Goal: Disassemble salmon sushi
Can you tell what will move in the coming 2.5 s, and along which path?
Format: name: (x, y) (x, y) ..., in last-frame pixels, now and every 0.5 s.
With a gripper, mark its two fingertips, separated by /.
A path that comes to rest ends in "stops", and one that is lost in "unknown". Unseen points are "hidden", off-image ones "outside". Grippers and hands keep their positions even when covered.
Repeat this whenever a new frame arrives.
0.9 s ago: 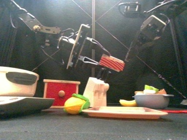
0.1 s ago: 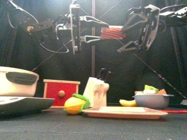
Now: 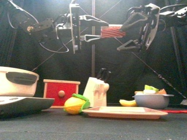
right gripper: (120, 30)/(117, 49) (119, 25)/(117, 44) (119, 25)/(116, 44) (118, 29)/(118, 37) (119, 29)/(120, 36) (121, 30)/(121, 36)

